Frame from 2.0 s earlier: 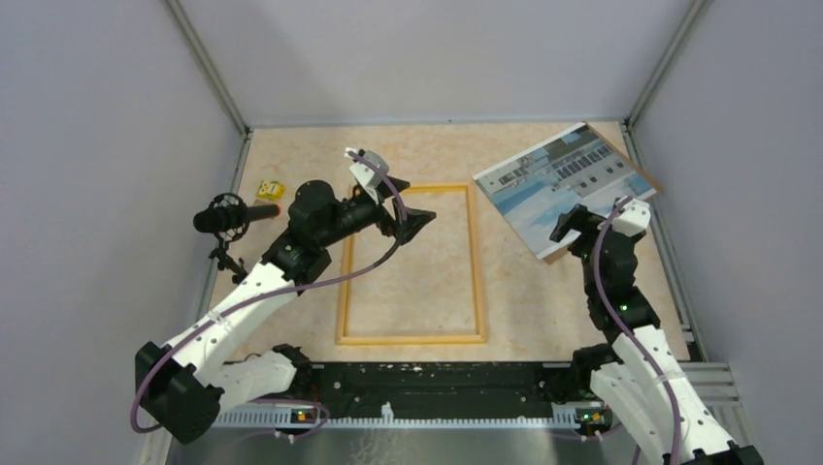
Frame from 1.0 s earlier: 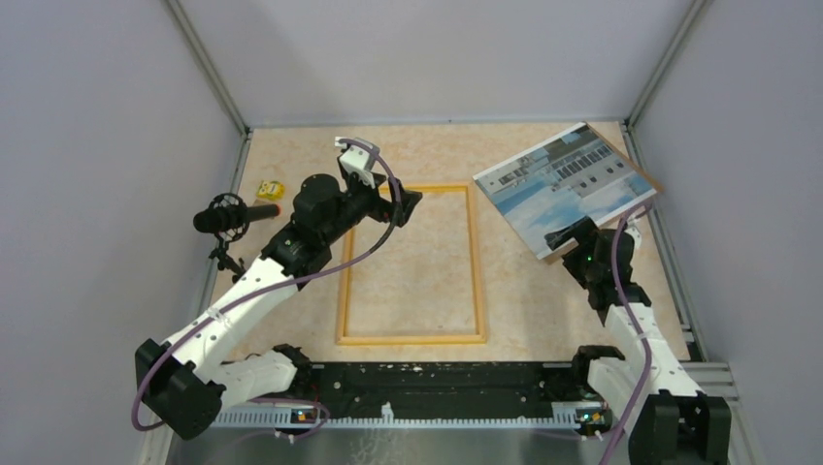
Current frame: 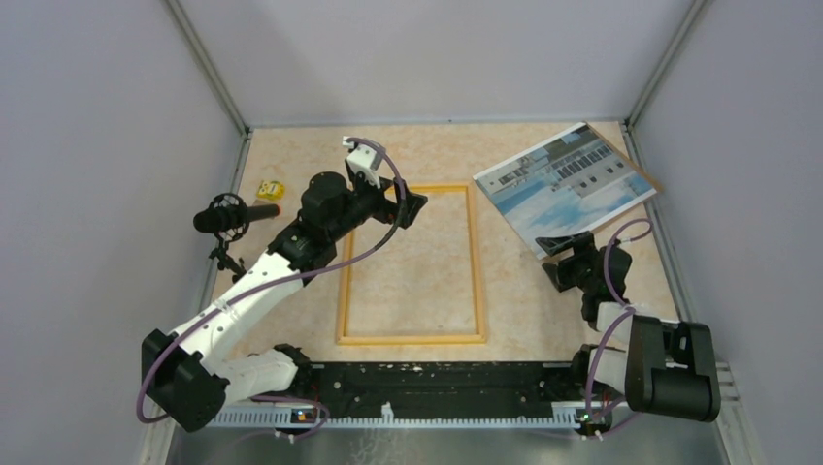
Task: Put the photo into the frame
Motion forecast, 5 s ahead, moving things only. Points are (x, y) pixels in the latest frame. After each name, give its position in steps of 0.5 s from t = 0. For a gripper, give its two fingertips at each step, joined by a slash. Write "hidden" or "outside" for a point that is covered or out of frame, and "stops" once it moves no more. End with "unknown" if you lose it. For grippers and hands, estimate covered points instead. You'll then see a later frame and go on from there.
robot's left gripper: (394, 183)/(426, 197) (396, 184)/(427, 198) (396, 184)/(427, 199) (397, 185)/(428, 199) (398, 186)/(428, 200) (398, 187)/(429, 200) (403, 190)/(432, 203) (404, 164)/(433, 170) (398, 150)/(429, 155) (399, 169)/(430, 176) (458, 216)/(476, 211)
robot's right gripper: (539, 239)/(544, 262) (543, 237)/(547, 260) (541, 241)/(545, 264) (539, 237)/(541, 259) (548, 227)/(549, 245) (549, 236)/(549, 236) (546, 224)/(546, 224) (561, 216)/(561, 217) (559, 242)/(559, 242) stops

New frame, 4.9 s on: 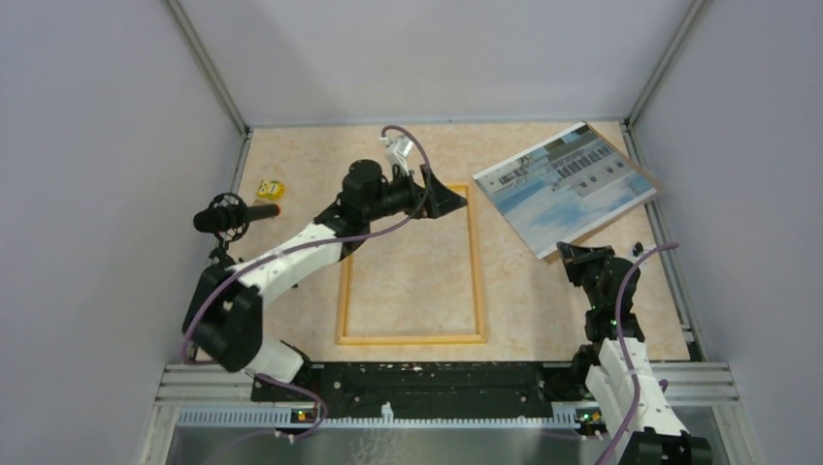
clear plastic pane: (567, 189) (567, 189) (567, 189) (567, 189) (567, 189) (567, 190) (567, 190) (568, 188) (576, 182) (598, 175) (513, 186)
robot's left gripper: (446, 201)/(466, 201) (513, 257)/(522, 234) (535, 243)/(537, 226) (537, 230)/(537, 230) (537, 232)/(537, 232) (535, 239)/(535, 239) (533, 245)/(533, 245) (533, 253)/(533, 251) (512, 263)/(528, 246) (418, 141)/(454, 154) (356, 158)/(399, 169)
robot's right gripper: (561, 243)/(561, 243) (559, 247)/(559, 247) (559, 245)/(559, 245) (559, 245)/(559, 245) (561, 239)/(562, 256) (581, 227)/(580, 240) (592, 223)/(591, 227) (588, 225)/(588, 225) (613, 201)/(613, 201) (614, 178)/(614, 178) (483, 164)/(483, 164)

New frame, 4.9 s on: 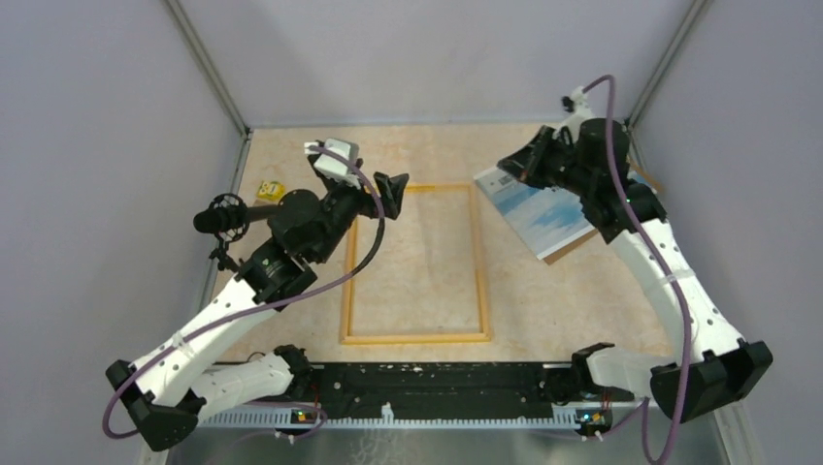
clear plastic pane: (527, 182) (420, 212) (414, 247) (415, 254) (416, 258) stops
robot's left gripper: (365, 160)/(406, 173) (323, 148)/(368, 153) (338, 151)/(383, 157) (354, 157)/(398, 165) (355, 157)/(398, 166) (360, 159)/(403, 167) (363, 160)/(405, 169) stops
robot's right gripper: (500, 161)/(500, 162) (426, 182)/(426, 182) (431, 229)/(431, 229) (442, 240)/(442, 240) (448, 245)/(448, 245) (448, 244)/(448, 244) (449, 244)/(449, 244) (450, 245)/(450, 245) stops

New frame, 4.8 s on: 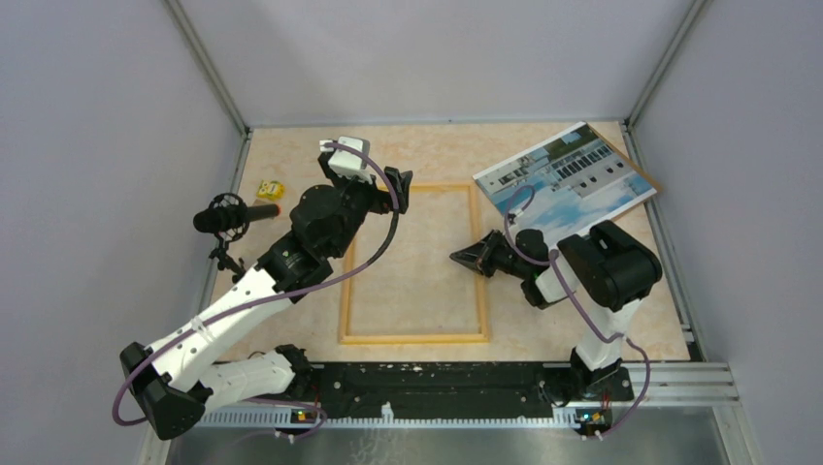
robot's left gripper: (369, 163)/(410, 172) (369, 163)/(410, 172) (370, 164)/(411, 173) (370, 164)/(411, 172) (371, 164)/(412, 173) (379, 167)/(419, 177) stops
robot's right gripper: (451, 254)/(451, 254) (449, 254)/(449, 254) (443, 250)/(450, 257) (446, 252)/(466, 260) (474, 252)/(501, 257) (476, 259)/(505, 263) (530, 245)/(543, 269) (534, 236)/(544, 261) (535, 239)/(543, 262) (533, 234)/(540, 254) (538, 223)/(543, 238)

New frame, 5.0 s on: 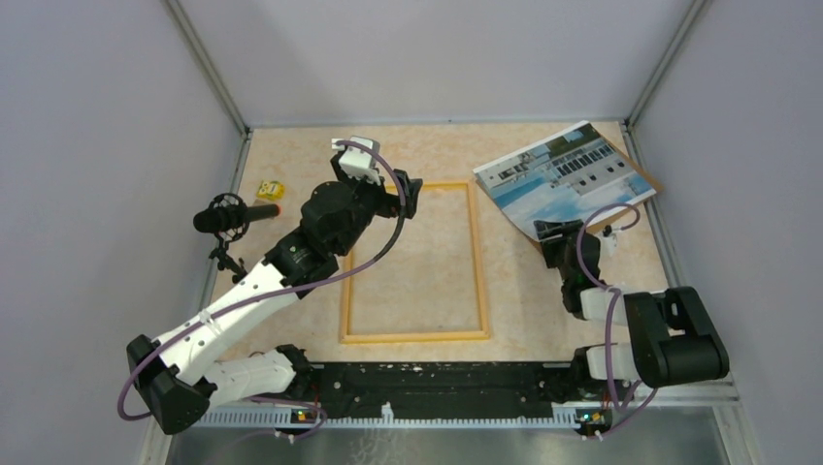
photo of building and sky: (564, 184) (566, 179) (591, 186) (617, 205) (565, 233) (512, 238) (458, 242) (421, 245) (415, 254) stops
robot's left gripper: (381, 170)/(420, 180) (381, 170)/(420, 180) (381, 170)/(420, 180) (376, 168)/(416, 178) (334, 153)/(375, 155) (322, 150)/(362, 149) stops
robot's right gripper: (539, 222)/(543, 237) (539, 230)/(540, 232) (571, 213)/(572, 213) (613, 191)/(613, 191) (481, 224)/(481, 224) (389, 265)/(389, 265) (377, 286)/(377, 286) (373, 284)/(373, 284) (363, 289)/(363, 289) (375, 291)/(375, 291) (375, 294)/(375, 294)

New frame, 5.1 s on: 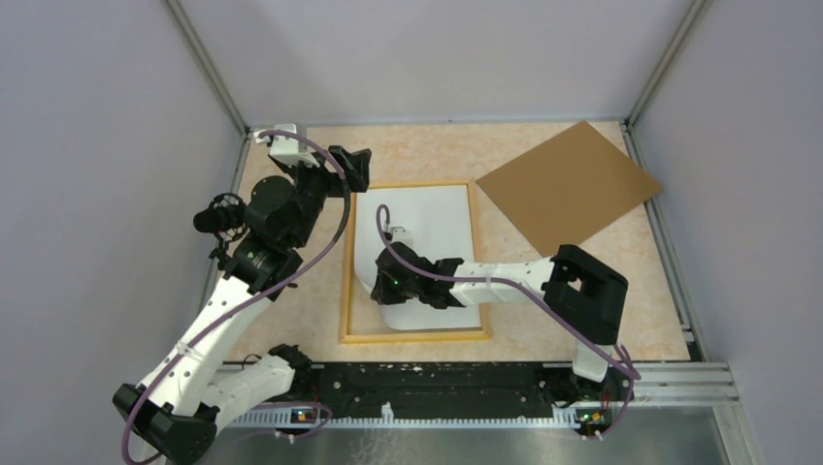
robot's left gripper: (328, 151)/(367, 149) (328, 151)/(367, 149) (330, 151)/(368, 150) (333, 152)/(371, 150) (355, 157)/(391, 159) (468, 181)/(498, 193) (486, 171)/(516, 180) (482, 173)/(512, 175) (487, 179)/(514, 181) (500, 212)/(528, 219) (498, 225)/(527, 238)
robot's right gripper: (372, 295)/(372, 295) (373, 296)/(375, 296) (361, 298)/(379, 295) (368, 287)/(392, 281) (510, 241)/(541, 255) (554, 239)/(578, 263) (555, 245)/(578, 269) (558, 240)/(581, 265) (556, 244)/(579, 269) (569, 248)/(592, 274) (554, 226)/(577, 247)

